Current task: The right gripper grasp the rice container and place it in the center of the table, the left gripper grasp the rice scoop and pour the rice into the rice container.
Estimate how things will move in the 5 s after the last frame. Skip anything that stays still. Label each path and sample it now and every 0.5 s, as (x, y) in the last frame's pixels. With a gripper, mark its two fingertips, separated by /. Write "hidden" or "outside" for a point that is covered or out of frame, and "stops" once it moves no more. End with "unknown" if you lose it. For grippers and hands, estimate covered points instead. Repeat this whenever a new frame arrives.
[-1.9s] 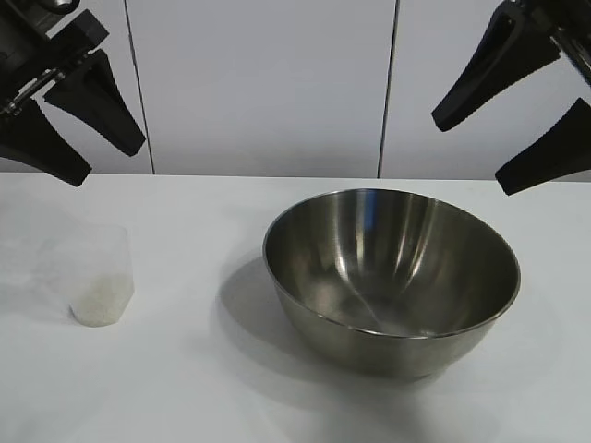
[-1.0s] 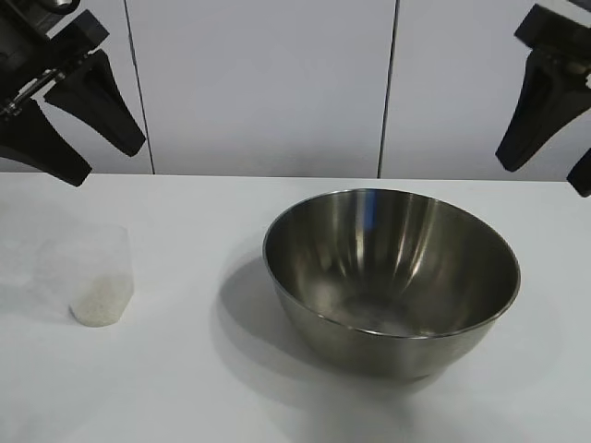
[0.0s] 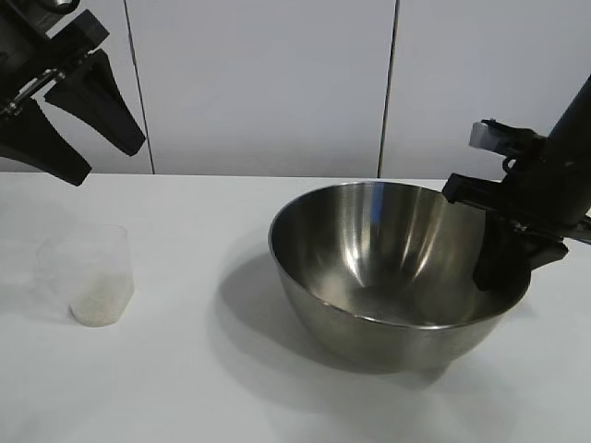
stainless steel bowl: (398, 275) (355, 224) (248, 266) (236, 279) (230, 286) stops
right gripper: (481, 285)/(506, 281) (443, 244)/(465, 247) (346, 278)/(367, 275) (312, 240)/(354, 246) (319, 140)/(369, 149) (513, 96)/(567, 90) outside outside outside outside outside

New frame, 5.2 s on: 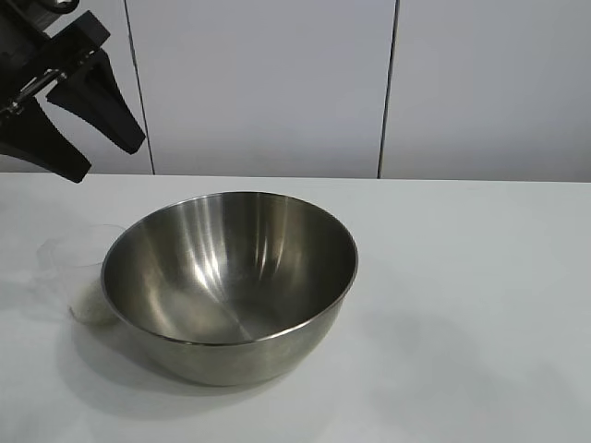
clear plastic rice scoop: (91, 273) (91, 273) (91, 273) (91, 273) (91, 273) (91, 273) (91, 273) (91, 273) (86, 270) (79, 250) (93, 129)
left gripper: (137, 148)/(82, 177) (139, 132)/(85, 157) outside outside outside (28, 295)/(9, 333) (37, 295)/(20, 334) (57, 275)/(43, 307) (56, 251)/(54, 283) (48, 230)/(52, 268) (58, 93)/(58, 178)

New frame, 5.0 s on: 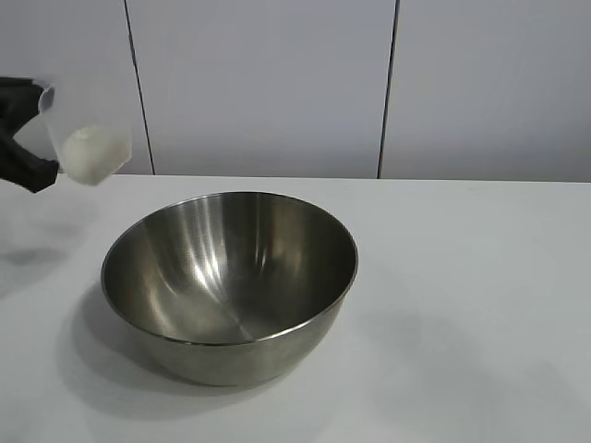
clear plastic rice scoop: (87, 128) (162, 136) (177, 118) (176, 113) (179, 94) (94, 86) (29, 133) (37, 245) (41, 261) (45, 275) (45, 275)
left gripper: (51, 93)/(54, 174) (144, 83)/(104, 221) (178, 53)/(109, 194) (186, 35)/(115, 177) (183, 30)/(140, 181) (94, 37)/(120, 138) outside (1, 214)/(7, 246) (6, 243)/(8, 275) (10, 269)/(8, 301) outside

